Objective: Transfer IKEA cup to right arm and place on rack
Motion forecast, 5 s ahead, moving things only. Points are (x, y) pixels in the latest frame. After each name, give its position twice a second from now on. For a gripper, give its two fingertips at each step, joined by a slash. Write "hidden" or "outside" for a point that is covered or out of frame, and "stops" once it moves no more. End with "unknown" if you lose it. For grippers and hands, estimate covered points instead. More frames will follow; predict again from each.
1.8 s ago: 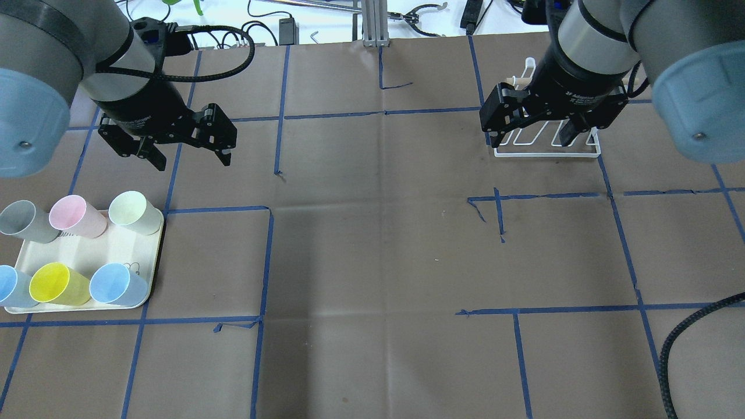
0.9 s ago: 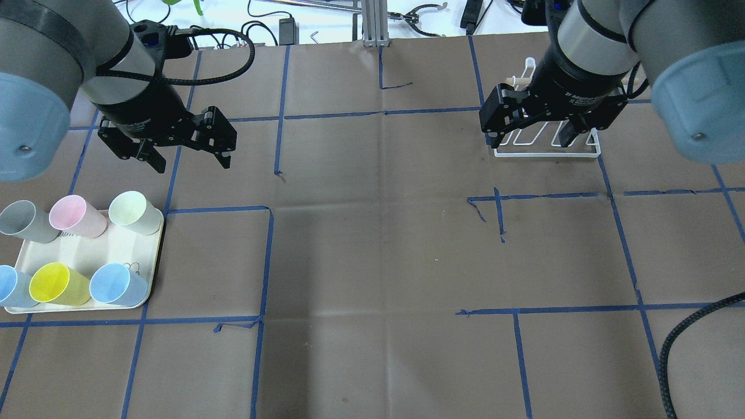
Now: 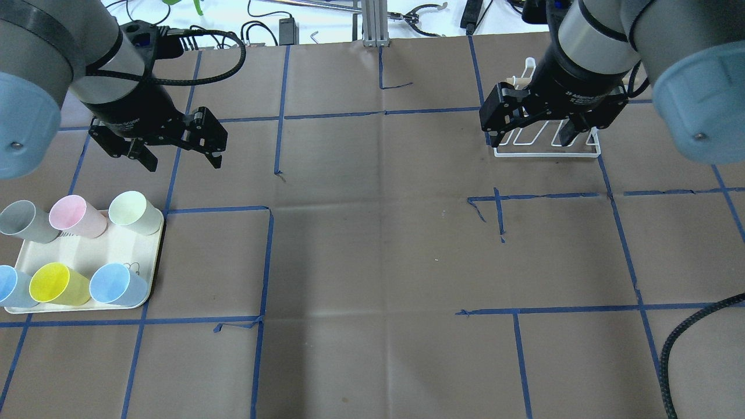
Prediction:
pale white cup: (136, 213) (136, 213) (136, 213) (136, 213) (136, 213) (136, 213) (134, 214) (127, 216) (140, 186) (155, 153) (191, 126)
robot's left gripper: (156, 166)/(214, 163) (84, 161)/(141, 158) (47, 163)/(100, 163) (74, 168)/(122, 168) (110, 191)/(153, 191) (129, 210)/(169, 210) (136, 217)/(168, 217) (138, 219)/(148, 219) (127, 199)/(128, 199) (135, 149)/(136, 148) (212, 122)/(214, 122)
robot's right gripper: (495, 142)/(558, 142) (495, 142)/(558, 142) (495, 142)/(558, 141) (495, 141)/(558, 141) (494, 142)/(558, 142) (494, 143)/(557, 142) (493, 144)/(556, 144) (491, 146)/(554, 146) (487, 133)/(549, 133) (461, 90)/(518, 91) (421, 61)/(471, 78)

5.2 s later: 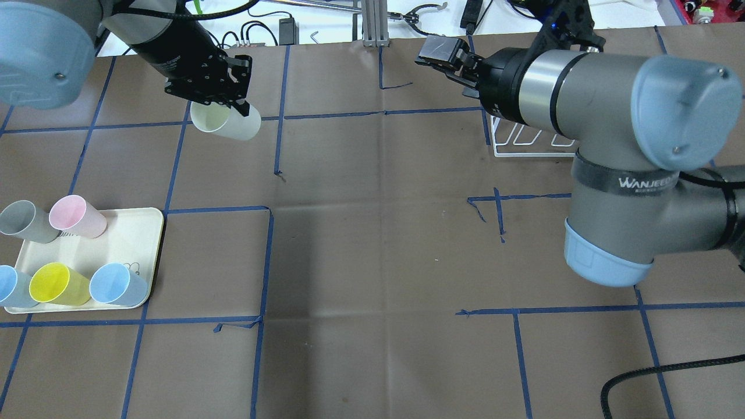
pale white cup: (226, 119) (282, 81) (309, 78) (330, 106) (352, 133) (357, 137) stops
robot's left gripper: (246, 110)/(248, 110) (297, 73)/(298, 73) (321, 71)/(322, 71) (341, 122)/(343, 122) (364, 152)/(366, 152) stops
robot's right gripper: (421, 56)/(463, 88) (434, 50)/(451, 103) (446, 77)/(437, 134) (441, 89)/(431, 145) (403, 106)/(401, 159) (394, 113)/(398, 163) (391, 118)/(396, 167) (373, 115)/(382, 166) (375, 107)/(383, 158) (377, 104)/(384, 154) (362, 107)/(372, 157)

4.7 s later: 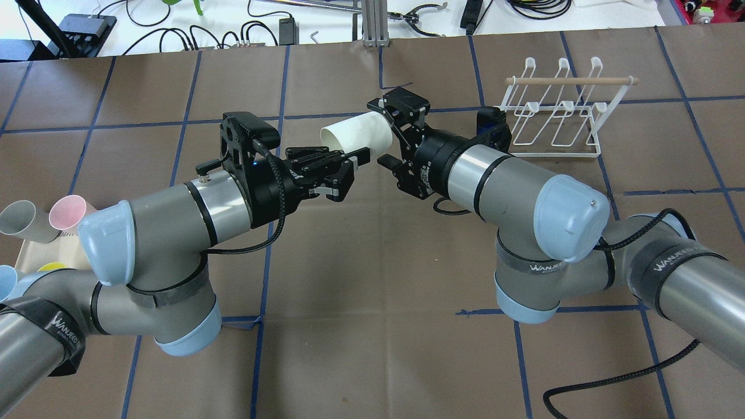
pale white cup: (357, 137) (357, 137) (356, 137) (355, 137) (354, 137) (371, 119) (395, 95) (426, 68) (482, 46) (531, 30) (536, 38)
robot's left gripper: (367, 152)/(369, 153) (367, 153)/(369, 153) (367, 152)/(369, 153) (367, 152)/(369, 153) (362, 146)/(371, 151) (337, 142)/(374, 159) (292, 136)/(328, 144) (248, 127)/(287, 119) (191, 151)/(239, 135) (154, 173)/(213, 165) (133, 168)/(195, 163)
robot's right gripper: (373, 104)/(381, 155) (360, 107)/(370, 157) (358, 106)/(368, 155) (355, 112)/(362, 148) (354, 112)/(362, 148) (355, 110)/(363, 146) (378, 75)/(385, 111) (428, 37)/(440, 68) (480, 13)/(504, 32) outside/(557, 5) (531, 10)/(563, 10)

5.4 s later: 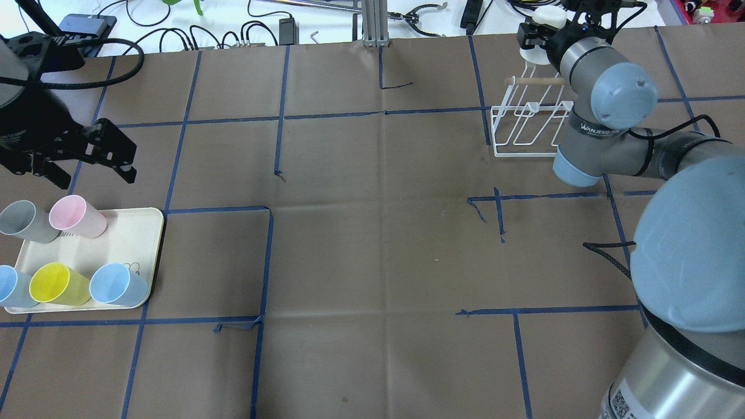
pale white cup: (537, 45) (531, 57) (525, 70) (523, 76) stops
light blue cup: (119, 285) (119, 285) (119, 285) (119, 285) (119, 285) (111, 271) (93, 239) (78, 196) (125, 117) (214, 58) (269, 52)
robot's left gripper: (71, 184)/(133, 179) (31, 245)/(86, 240) (60, 268)/(108, 264) (99, 282)/(142, 282) (102, 285)/(143, 286) (111, 287)/(128, 288) (111, 266)/(112, 266) (86, 194)/(87, 194) (129, 108)/(130, 108) (225, 52)/(226, 52) (271, 27)/(272, 27)
robot's right gripper: (528, 20)/(559, 21) (523, 31)/(553, 31) (516, 35)/(556, 36) (511, 18)/(554, 18) outside outside outside/(535, 28) (476, 29)/(500, 73) (455, 45)/(463, 98) (452, 56)/(450, 111) (456, 57)/(452, 113)

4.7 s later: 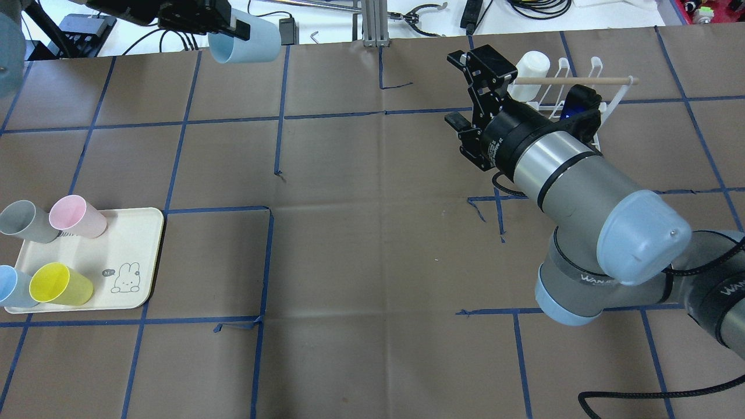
light blue cup: (246, 38) (282, 59) (319, 80) (351, 103) (359, 120) stops
robot's left gripper: (248, 35)/(249, 34) (282, 33)/(283, 33) (323, 77)/(324, 78) (355, 125)/(356, 125) (361, 141)/(362, 142) (368, 146)/(369, 147) (369, 145)/(370, 146) (369, 145)/(370, 146) (368, 145)/(369, 145) (366, 140)/(369, 142) (349, 129)/(374, 148)
robot's right gripper: (453, 56)/(450, 112) (455, 60)/(452, 115) (445, 70)/(443, 126) (426, 79)/(427, 134) (405, 84)/(408, 139) (386, 88)/(392, 144) (372, 94)/(380, 149) (362, 87)/(370, 143) (360, 93)/(367, 138) stops

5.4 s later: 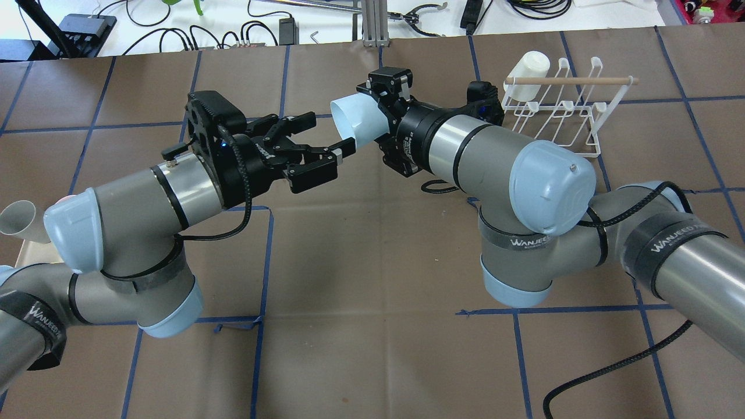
light blue cup: (364, 119) (405, 64) (460, 35) (525, 23) (585, 16) (609, 21) (606, 28) (598, 45) (589, 67) (587, 75) (587, 78)
robot's left gripper: (316, 118)/(352, 142) (256, 98)/(293, 109) (216, 102)/(258, 98) (177, 146)/(229, 141) (158, 180)/(217, 173) (159, 177)/(218, 172) (162, 166)/(221, 160) stops
robot's right gripper: (363, 87)/(369, 127) (399, 32)/(404, 73) outside/(470, 26) outside outside outside (590, 18)/(623, 17) (584, 31)/(616, 30) (581, 40)/(613, 40) (579, 35)/(624, 35) (587, 23)/(634, 24)

